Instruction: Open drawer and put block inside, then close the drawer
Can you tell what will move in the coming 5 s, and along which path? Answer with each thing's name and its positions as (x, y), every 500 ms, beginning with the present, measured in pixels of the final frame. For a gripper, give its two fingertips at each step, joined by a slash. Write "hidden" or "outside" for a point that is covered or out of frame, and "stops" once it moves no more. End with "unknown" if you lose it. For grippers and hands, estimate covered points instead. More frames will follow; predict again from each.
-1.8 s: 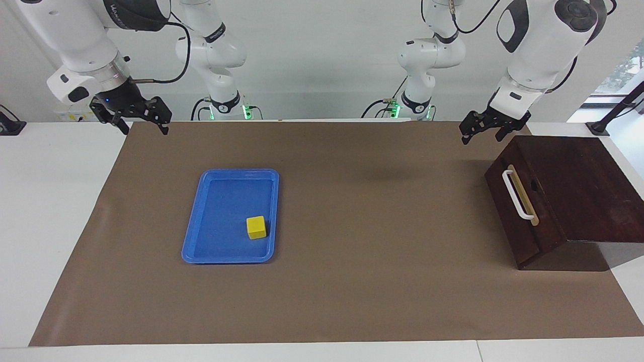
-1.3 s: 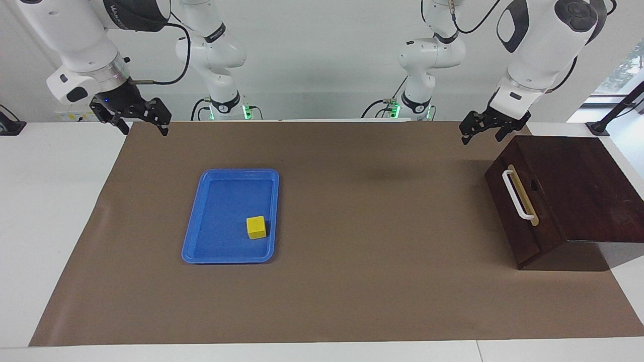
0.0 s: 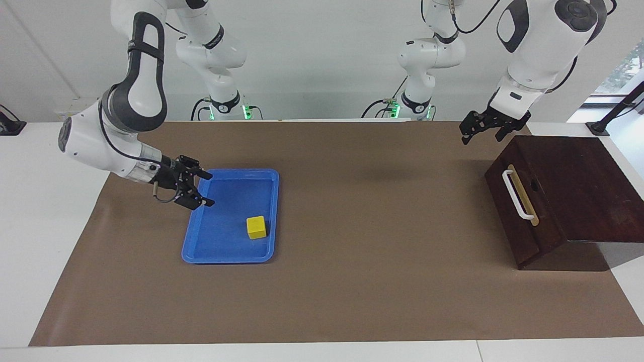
yellow block: (257, 227) (257, 227) (257, 227) (257, 227) (257, 227) (257, 227) (257, 227) (258, 229) (255, 219) (251, 205) (250, 171)
wooden drawer with white handle: (558, 199) (558, 199) (558, 199) (558, 199) (558, 199) (558, 199) (558, 199) (558, 199) (548, 200) (536, 200) (518, 201)
robot's left gripper: (466, 142)/(497, 138) (477, 146)/(510, 141) (495, 166)/(530, 158) (489, 190)/(522, 183) (485, 195)/(518, 189) (485, 196)/(518, 192) (485, 198)/(518, 194) (483, 198)/(516, 195) (475, 199)/(508, 197) (458, 199)/(490, 199) (443, 198)/(474, 200)
robot's right gripper: (211, 179)/(213, 203) (226, 201)/(226, 227) (237, 211)/(237, 236) (244, 218)/(245, 244) (248, 218)/(249, 244) (250, 218)/(252, 243) (250, 218)/(253, 243) (254, 223)/(256, 238) (254, 220)/(255, 235) (246, 187)/(247, 202) (245, 162)/(247, 178)

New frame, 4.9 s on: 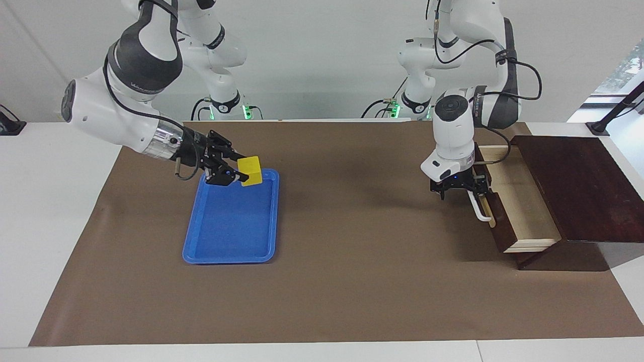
yellow block: (250, 171) (251, 170) (251, 170) (277, 173) (315, 178) (338, 183) (353, 186) stops
robot's left gripper: (446, 198)/(478, 200) (435, 198)/(466, 200) (433, 191)/(465, 192) (416, 173)/(446, 167) (381, 160)/(394, 140) (367, 173)/(364, 147) (371, 188)/(365, 162) (375, 192)/(367, 165) (370, 192)/(362, 166) (365, 198)/(358, 172) (363, 197)/(359, 180)
robot's right gripper: (245, 162)/(247, 178) (245, 162)/(247, 177) (245, 162)/(247, 178) (273, 163)/(276, 178) (313, 170)/(316, 185) (347, 177)/(349, 192) stops

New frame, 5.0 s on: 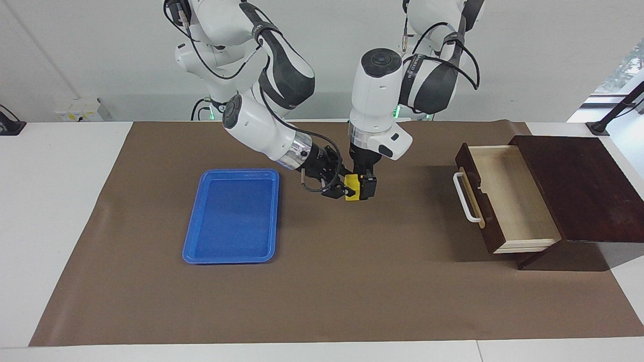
yellow block: (355, 187) (355, 188) (362, 189) (371, 190) (415, 196) (481, 184) (514, 189) (501, 195) (496, 192) stops
robot's left gripper: (363, 197)/(359, 179) (363, 196)/(359, 181) (363, 197)/(359, 181) (374, 198)/(369, 183) (424, 204)/(421, 188) (497, 193)/(493, 176) (525, 199)/(520, 183) (511, 203)/(504, 188) (498, 200)/(491, 185) (497, 200)/(490, 185) (509, 201)/(495, 176)
robot's right gripper: (351, 178)/(352, 194) (350, 179)/(352, 194) (350, 177)/(352, 195) (338, 174)/(338, 203) (247, 181)/(239, 211) (202, 165)/(205, 189) (162, 144)/(184, 155) (134, 130)/(170, 130) (123, 114)/(161, 111) (127, 124)/(164, 121) (122, 126)/(159, 124)

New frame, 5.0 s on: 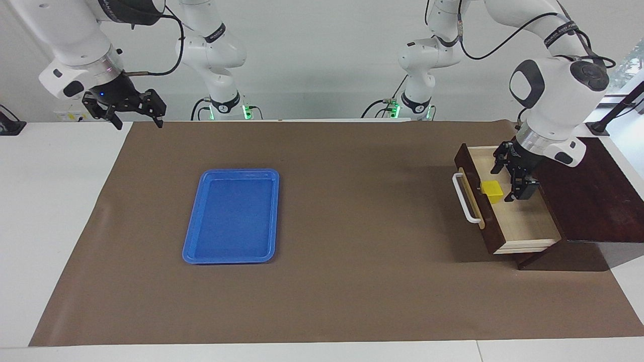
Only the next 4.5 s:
wooden drawer with white handle: (509, 201) (509, 201) (510, 200) (518, 199) (540, 199) (556, 199) stops
robot's left gripper: (509, 200)/(495, 175) (465, 199)/(459, 173) (469, 204)/(465, 178) (488, 204)/(482, 178) (517, 204)/(510, 179) (531, 203)/(525, 178) (519, 192)/(518, 168) (493, 160)/(516, 147) (482, 144)/(511, 138) (471, 144)/(502, 139)

